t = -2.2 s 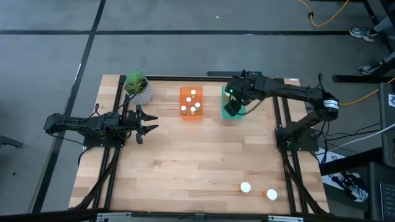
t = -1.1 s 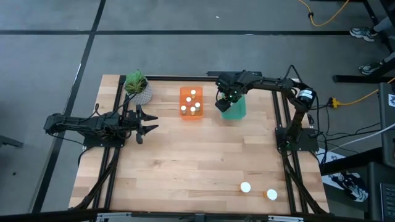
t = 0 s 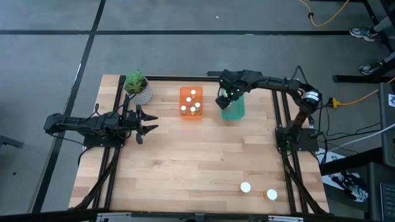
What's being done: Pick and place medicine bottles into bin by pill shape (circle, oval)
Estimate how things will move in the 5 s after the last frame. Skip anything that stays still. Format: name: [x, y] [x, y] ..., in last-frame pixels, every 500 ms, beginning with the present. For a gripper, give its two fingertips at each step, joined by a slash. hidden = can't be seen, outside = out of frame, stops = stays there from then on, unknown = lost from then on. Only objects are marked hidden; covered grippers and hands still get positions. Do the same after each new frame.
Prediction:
robot's right gripper: [223, 103]/[231, 98] [238, 128]/[247, 121] [248, 165]/[258, 160] [245, 187]/[256, 181] [242, 195]/[253, 189] [237, 191]/[248, 185] [237, 190]/[245, 185] [233, 149]/[241, 143] [233, 115]/[240, 110] [233, 101]/[240, 98] [231, 101]/[237, 97]

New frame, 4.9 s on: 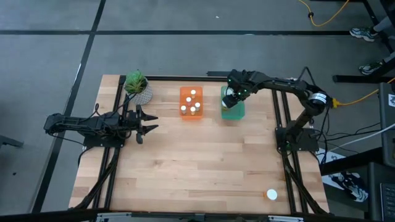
robot's right gripper: [232, 102]/[238, 98] [234, 101]/[240, 97] [233, 101]/[240, 96] [232, 102]/[240, 96] [246, 129]/[256, 124] [259, 164]/[271, 161] [264, 187]/[277, 185] [264, 194]/[276, 192] [264, 198]/[276, 195] [261, 203]/[273, 199] [260, 209]/[272, 206]

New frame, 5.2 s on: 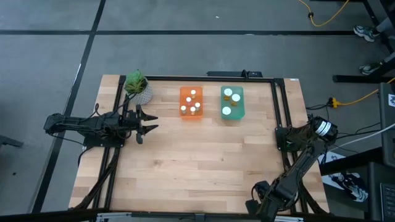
white-capped amber medicine bottle: hidden hidden hidden hidden [251, 123] [244, 114] [238, 107] [237, 109] stops
robot's right gripper: [259, 212]/[271, 209] [261, 215]/[273, 212] [261, 212]/[270, 210] [257, 189]/[265, 186] [248, 148]/[256, 144] [238, 108]/[245, 106] [235, 110]/[242, 107] [234, 111]/[240, 107] [234, 112]/[240, 109] [233, 112]/[241, 108] [234, 109]/[243, 105]

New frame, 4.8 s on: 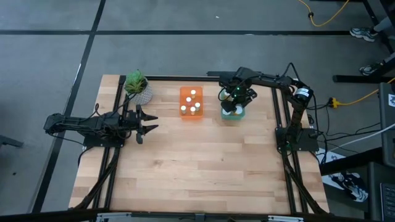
robot's right gripper: [234, 112]/[243, 108] [231, 104]/[238, 97] [229, 112]/[233, 102] [242, 120]/[243, 110] [248, 127]/[248, 116] stops

